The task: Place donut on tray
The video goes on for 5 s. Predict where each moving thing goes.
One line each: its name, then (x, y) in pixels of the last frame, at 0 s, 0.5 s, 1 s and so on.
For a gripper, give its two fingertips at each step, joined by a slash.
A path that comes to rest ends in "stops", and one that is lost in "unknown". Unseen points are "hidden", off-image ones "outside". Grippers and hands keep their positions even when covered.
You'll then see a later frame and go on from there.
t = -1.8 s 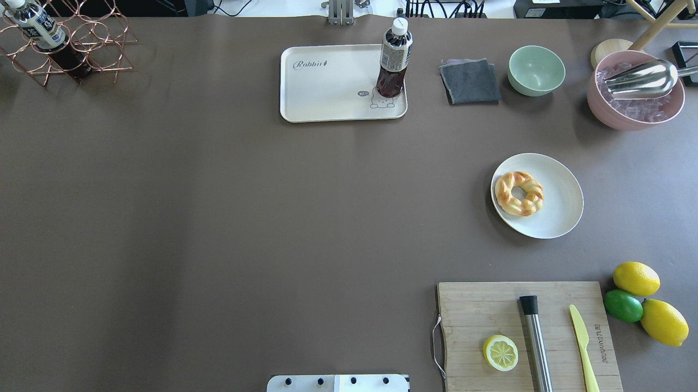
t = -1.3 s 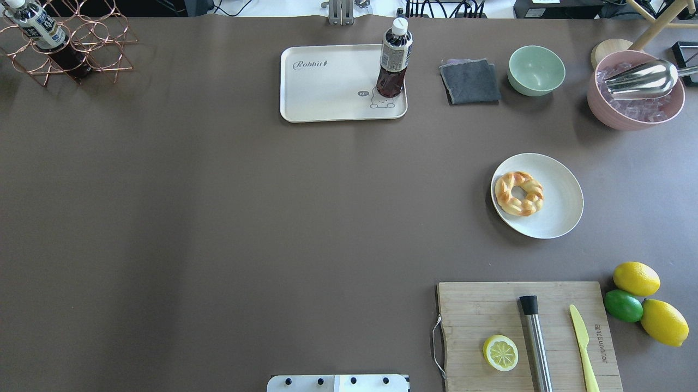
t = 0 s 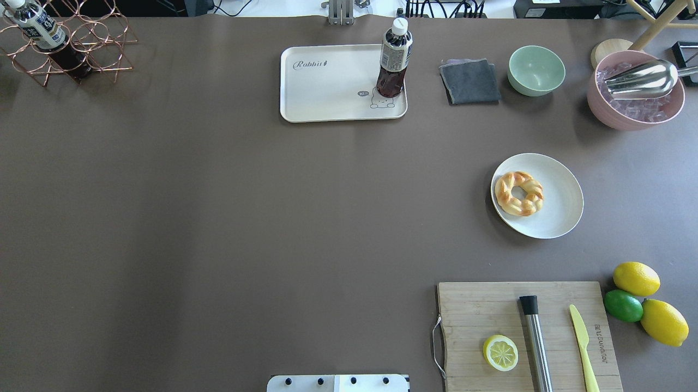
robot's right gripper: outside outside outside outside outside outside outside (652, 190)/(685, 188) (601, 194)/(631, 194) (552, 180)/(581, 182) (543, 183)/(569, 185)

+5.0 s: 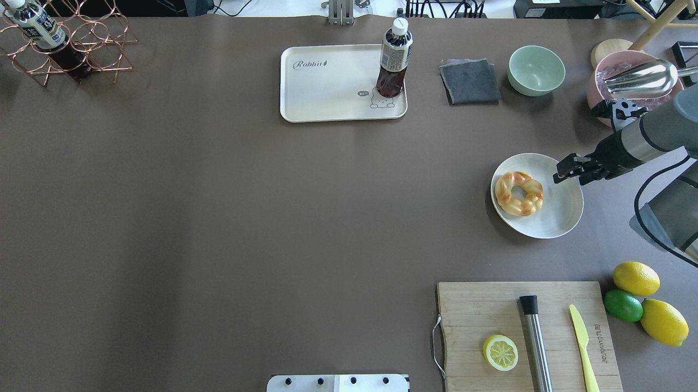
white round plate: (537, 196) (527, 188) (517, 179) (504, 173) (468, 174) (413, 178) (384, 173) (363, 174) (342, 187) (330, 196) (330, 199)
golden twisted donut: (519, 194) (509, 186) (498, 177) (485, 170) (449, 168) (396, 170) (368, 165) (347, 166) (326, 178) (315, 186) (315, 188)
robot's left gripper: outside outside outside outside outside (104, 164)/(145, 156) (210, 197)/(253, 182) (242, 211)/(283, 194) (246, 211)/(284, 194) (252, 210)/(285, 195) (259, 211)/(283, 199)
robot's right gripper: (543, 183)/(569, 185) (548, 187)/(558, 188) (550, 187)/(553, 187) (536, 175)/(537, 176) (500, 179)/(502, 179) (451, 190)/(453, 191) (412, 182)/(413, 183) (393, 185)/(395, 186) (384, 199)/(386, 200) (377, 210)/(379, 211) (377, 214)/(380, 215)

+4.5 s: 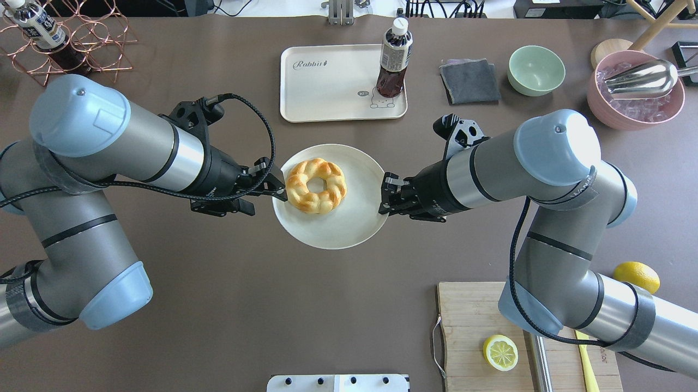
white round plate: (330, 196) (330, 199) (329, 200) (326, 202) (327, 203) (323, 182) (320, 160) (319, 128) (315, 88) (318, 79) (322, 76)
golden twisted donut: (315, 186) (315, 188) (314, 189) (311, 191) (313, 191) (324, 161) (332, 132) (328, 103) (319, 67) (321, 58) (325, 54)
robot's left gripper: (251, 210)/(285, 195) (258, 211)/(283, 199) (263, 210)/(280, 202) (271, 208)/(273, 207) (275, 211)/(277, 211) (273, 208)/(274, 207) (269, 169)/(271, 168) (282, 115)/(283, 114) (275, 99)/(276, 98) (280, 94)/(281, 93) (287, 95)/(288, 94)
robot's right gripper: (377, 210)/(379, 211) (378, 214)/(380, 215) (374, 214)/(376, 215) (374, 214)/(376, 216) (369, 213)/(377, 217) (378, 196)/(413, 216) (435, 178)/(472, 199) (513, 180)/(549, 193) (602, 180)/(634, 187) (663, 193)/(693, 196) outside

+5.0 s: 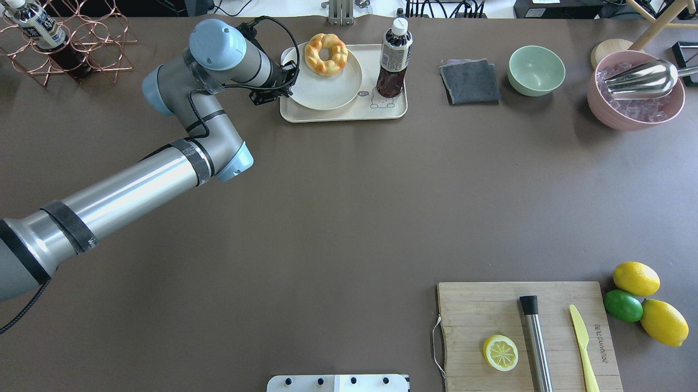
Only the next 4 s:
robot's left gripper: (287, 95)/(288, 94) (287, 101)/(293, 97) (282, 104)/(300, 91) (239, 103)/(272, 89) (139, 98)/(178, 99) outside/(39, 124) outside outside outside

